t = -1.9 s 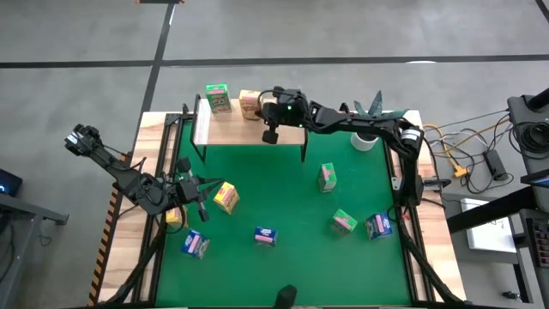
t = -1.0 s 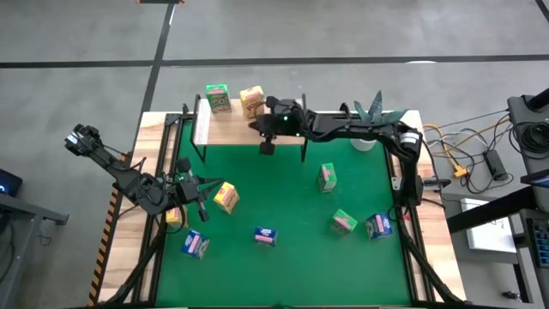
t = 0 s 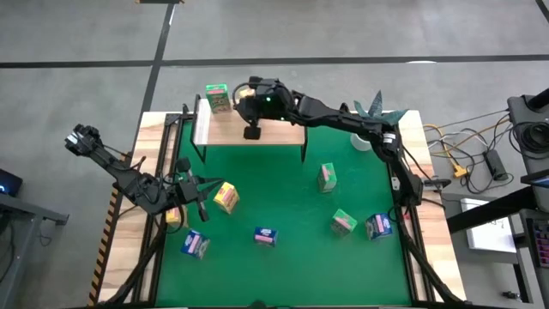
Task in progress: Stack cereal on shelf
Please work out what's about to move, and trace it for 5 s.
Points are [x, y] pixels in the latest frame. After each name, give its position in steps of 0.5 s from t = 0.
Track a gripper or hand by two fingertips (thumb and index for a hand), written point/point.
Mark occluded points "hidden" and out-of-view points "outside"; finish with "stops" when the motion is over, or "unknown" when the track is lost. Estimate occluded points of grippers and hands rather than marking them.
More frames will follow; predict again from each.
robot's right gripper: [234, 107]/[234, 107] [245, 117]/[245, 117] [243, 108]/[243, 108] [245, 102]/[245, 102] [245, 104]/[245, 104] [247, 121]/[247, 121] [263, 176]/[263, 176] [265, 225]/[265, 225] [262, 231]/[262, 229] [263, 241]/[265, 224] [266, 244]/[268, 227]

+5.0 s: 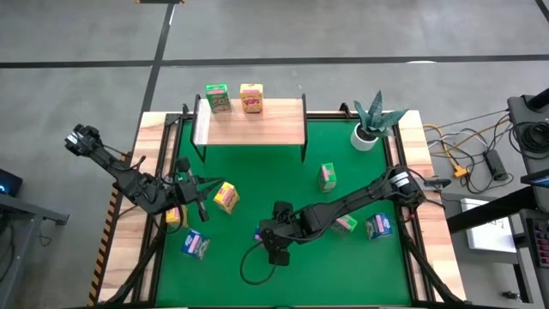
blue cereal box: [266, 237] [266, 237] [269, 212] [271, 187] [277, 156] [288, 109] [286, 95] [287, 93] [287, 96] stops
robot's left gripper: [224, 178]/[224, 178] [224, 178]/[224, 178] [224, 178]/[224, 178] [224, 178]/[224, 178] [224, 178]/[224, 178] [224, 178]/[224, 178] [209, 155]/[209, 155] stops
robot's right gripper: [266, 244]/[268, 227] [267, 243]/[268, 230] [267, 242]/[267, 231] [271, 223]/[271, 212] [282, 154]/[281, 142] [291, 107]/[292, 97] [288, 93]/[288, 83] stops

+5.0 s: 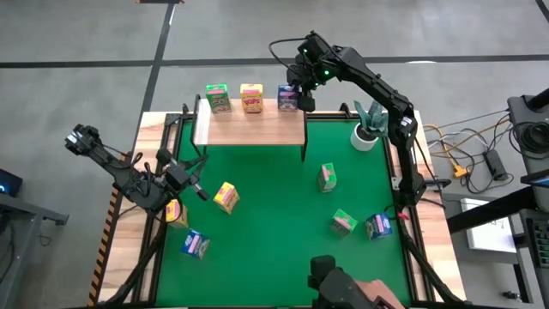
human hand: [345, 298]/[341, 280] [349, 300]/[346, 282] outside outside [361, 305]/[358, 290] [361, 306]/[359, 291] outside outside outside outside outside
robot's left gripper: [208, 155]/[208, 155] [208, 155]/[208, 155] [214, 160]/[214, 160] [215, 161]/[215, 161] [215, 161]/[215, 161] [215, 161]/[215, 161] [216, 163]/[216, 163] [225, 171]/[225, 171] [238, 179]/[238, 179] [238, 193]/[238, 193] [219, 203]/[221, 204]
robot's right gripper: [288, 97]/[288, 87] [288, 94]/[288, 82] [294, 98]/[295, 88] [303, 93]/[303, 93] [300, 88]/[300, 88] [303, 89]/[303, 89] [302, 119]/[302, 119] [298, 148]/[298, 148] [296, 160]/[296, 160] stops

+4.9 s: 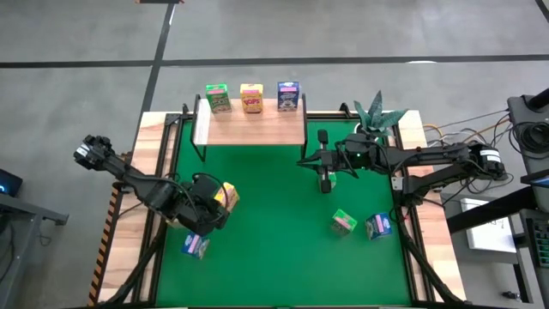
yellow cereal box: [226, 197] [226, 197] [226, 197] [226, 197] [226, 197] [227, 197] [227, 197] [233, 189] [247, 169] [253, 142] [253, 122]
robot's left gripper: [220, 203]/[220, 204] [217, 191]/[227, 196] [219, 189]/[231, 196] [221, 189]/[231, 196] [220, 189]/[230, 195] [220, 189]/[230, 196] [221, 190]/[230, 195] [230, 186]/[237, 194] [248, 168]/[248, 180] [257, 127]/[256, 138] [253, 112]/[253, 122]

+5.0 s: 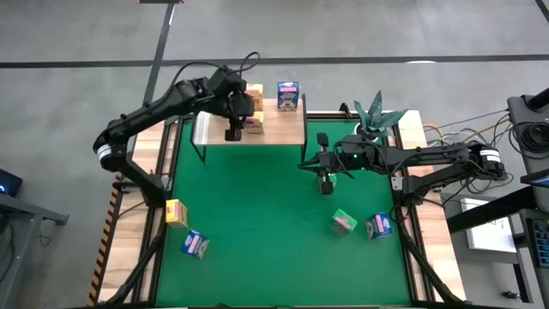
robot's left gripper: [253, 112]/[253, 122] [254, 111]/[253, 121] [253, 107]/[252, 118] [250, 102]/[251, 115] [249, 99]/[250, 113] [256, 129]/[257, 143] [247, 139]/[250, 153] [237, 147]/[242, 159] stops
robot's right gripper: [297, 166]/[297, 166] [297, 167]/[297, 166] [297, 167]/[297, 167] [297, 167]/[297, 167] [297, 167]/[297, 167] [297, 167]/[297, 167] [299, 169]/[299, 169] [305, 182]/[305, 182] [332, 171]/[332, 170] [325, 175]/[335, 169] [322, 178]/[334, 172]

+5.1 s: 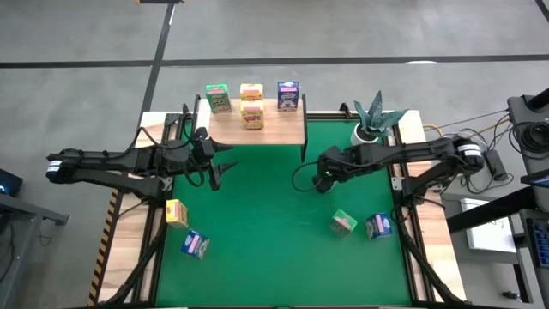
green cereal box: [327, 178] [327, 178] [327, 178] [327, 178] [296, 166] [264, 154] [241, 141] [232, 130] [225, 124] [224, 122] [223, 120]
robot's left gripper: [234, 147]/[238, 160] [234, 147]/[238, 160] [234, 147]/[238, 160] [233, 147]/[237, 160] [219, 152]/[220, 166] [208, 149]/[209, 164] [201, 145]/[201, 160] [200, 145]/[201, 160] [201, 145]/[201, 160] [201, 145]/[201, 160] [205, 147]/[206, 161]
robot's right gripper: [321, 179]/[333, 173] [319, 180]/[330, 174] [320, 179]/[329, 175] [320, 179]/[327, 174] [297, 167]/[303, 160] [267, 154]/[271, 145] [238, 139]/[241, 128] [228, 134]/[229, 123] [221, 129]/[222, 119] [222, 129]/[225, 115] [225, 126]/[228, 111]

